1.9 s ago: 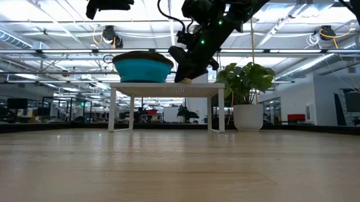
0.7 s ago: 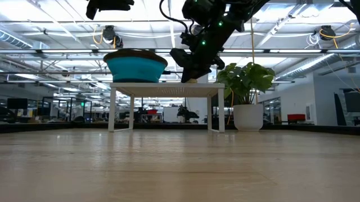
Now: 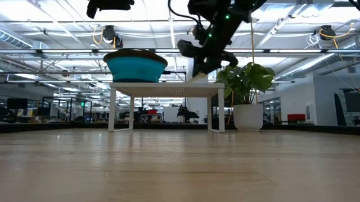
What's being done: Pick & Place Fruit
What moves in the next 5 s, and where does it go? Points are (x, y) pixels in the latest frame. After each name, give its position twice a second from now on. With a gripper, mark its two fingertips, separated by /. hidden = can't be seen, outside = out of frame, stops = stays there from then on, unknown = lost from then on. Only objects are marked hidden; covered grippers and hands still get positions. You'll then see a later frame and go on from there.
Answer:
robot's right gripper: (194, 75)/(198, 76) (200, 78)/(205, 79) (202, 76)/(207, 78) (200, 81)/(205, 82) (197, 79)/(203, 81) (196, 79)/(204, 81) (198, 73)/(204, 75) (206, 78)/(207, 78) (205, 81)/(205, 81) (203, 80)/(203, 80) (199, 78)/(199, 78)

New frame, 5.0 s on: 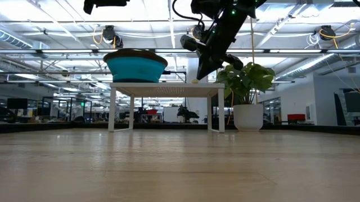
teal bowl with dark rim: (136, 66) (136, 66) (136, 66) (136, 66) (136, 66) (136, 65) (139, 65) (142, 65) (145, 65) (148, 65) (150, 65)
robot's left gripper: (128, 4)/outside (115, 14)/(118, 11) (96, 38)/(100, 37) (97, 59)/(102, 57) (100, 62)/(104, 60) (104, 65)/(109, 63) (114, 64)/(118, 61) (94, 66)/(99, 64) (108, 74)/(112, 72) (113, 72)/(118, 70) (118, 74)/(123, 71)
robot's right gripper: (199, 78)/(199, 78) (208, 48)/(208, 48) (213, 32)/(213, 32) (217, 26)/(217, 26) (241, 29)/(241, 29) (252, 14)/(252, 14) stops

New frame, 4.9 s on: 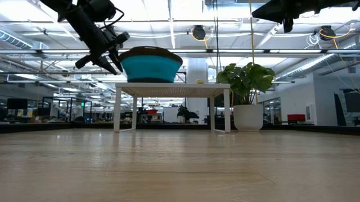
robot's left gripper: (119, 74)/(123, 72) (107, 64)/(111, 62) (112, 44)/(115, 41) (112, 31)/(113, 26) (100, 28)/(99, 23) (88, 29)/(85, 24) (91, 40)/(88, 35) (90, 46)/(87, 41) stops
robot's right gripper: (252, 15)/(252, 15) (254, 24)/(254, 24) (269, 37)/(269, 37) (270, 41)/(270, 41) (273, 52)/(273, 52) (283, 52)/(283, 52) (278, 62)/(278, 62) (278, 63)/(278, 63) (277, 69)/(277, 69) (274, 59)/(274, 59) (274, 58)/(274, 58)

